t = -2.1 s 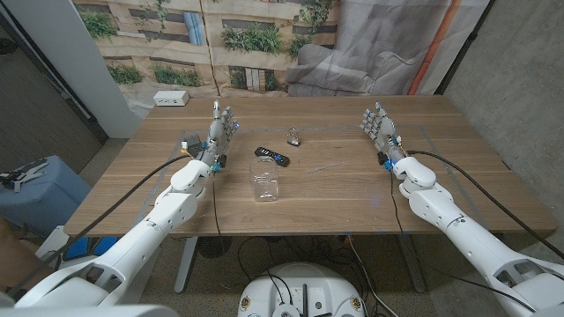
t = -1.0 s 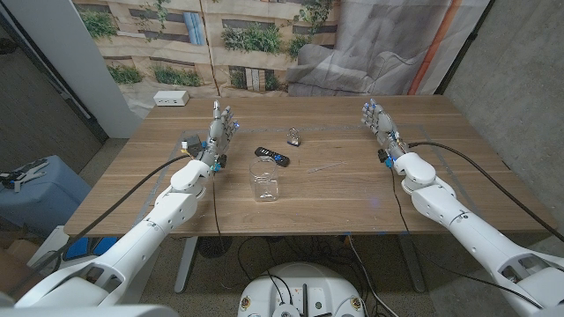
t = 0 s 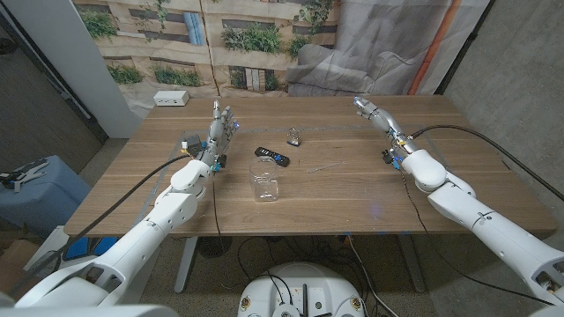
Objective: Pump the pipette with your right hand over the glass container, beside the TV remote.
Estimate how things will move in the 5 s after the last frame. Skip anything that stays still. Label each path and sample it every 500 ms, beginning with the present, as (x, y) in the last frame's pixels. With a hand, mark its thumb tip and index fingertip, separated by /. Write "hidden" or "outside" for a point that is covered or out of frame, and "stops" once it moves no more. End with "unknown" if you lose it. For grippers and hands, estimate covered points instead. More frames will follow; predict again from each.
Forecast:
right robot hand: (358, 112)/(355, 98) (349, 116)/(347, 98) (339, 119)/(338, 99) (332, 129)/(330, 104) (330, 140)/(323, 117) (328, 151)/(322, 128) (330, 156)/(322, 133) (330, 160)/(322, 138) (325, 164)/(317, 144) (320, 167)/(314, 149) (317, 170)/(311, 152)

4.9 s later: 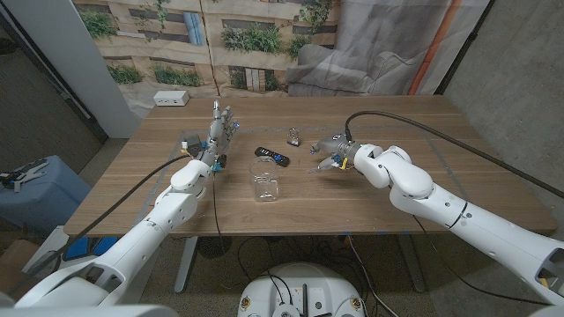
right robot hand: (317, 169)/(311, 151) (315, 172)/(308, 156) (315, 173)/(308, 159) (315, 175)/(308, 163) (315, 176)/(308, 165) stops

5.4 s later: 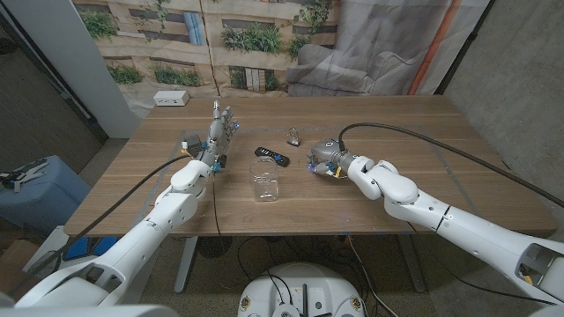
clear plastic pipette: (326, 166) (325, 162) (325, 159) (325, 157) (324, 156) (323, 153) (320, 149) (316, 144) (313, 140) (307, 135) (301, 132)
right robot hand: (312, 170)/(309, 166) (311, 166)/(309, 162) (311, 160)/(309, 157) (312, 155)/(309, 151) (313, 149)/(310, 145) (314, 142)/(311, 139) (315, 135)/(311, 132) (315, 129)/(312, 125) (314, 124)/(310, 120) (311, 120)/(308, 115) (306, 117)/(303, 112)

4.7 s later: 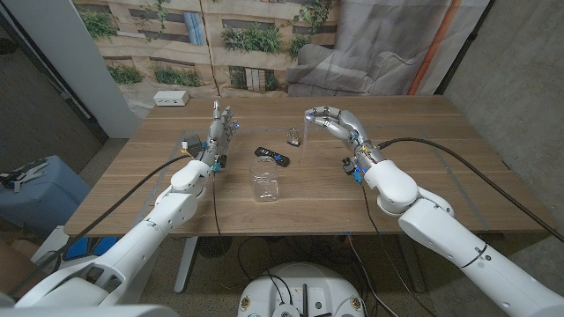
clear plastic pipette: (305, 133) (299, 131) (289, 126) (279, 122) (276, 129) (272, 137) (269, 145) (267, 151) (266, 158) (265, 164) (264, 168)
right robot hand: (309, 118)/(307, 113) (303, 116)/(300, 111) (293, 110)/(292, 104) (284, 104)/(284, 98) (278, 113)/(277, 107) (272, 122)/(271, 116) (268, 130)/(266, 125) (266, 137)/(263, 132) (264, 144)/(261, 139) (262, 150)/(260, 145) (261, 154)/(259, 149)

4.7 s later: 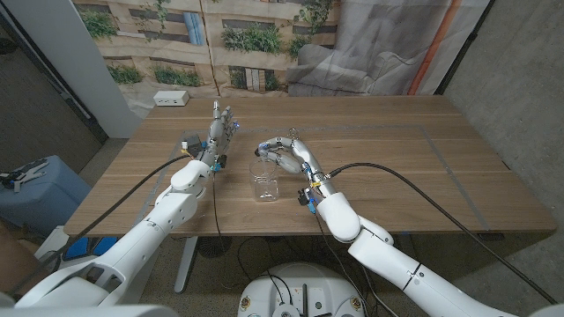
robot's right hand: (259, 150) (260, 154) (260, 156) (262, 156) (264, 155) (266, 156) stops

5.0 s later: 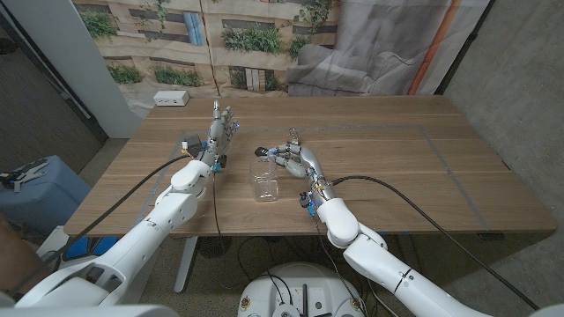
clear plastic pipette: (268, 173) (268, 173) (268, 173) (268, 173) (268, 173) (269, 171) (269, 167) (269, 162) (270, 158) (272, 148) (279, 139)
right robot hand: (271, 158)/(269, 152) (271, 158)/(269, 152) (271, 158)/(269, 152) (271, 158)/(269, 152) (271, 158)/(269, 152) (271, 156)/(270, 151) (271, 153)/(270, 147) (272, 148)/(271, 142) (273, 142)/(272, 136) (277, 132)/(277, 126) (284, 123)/(284, 117)

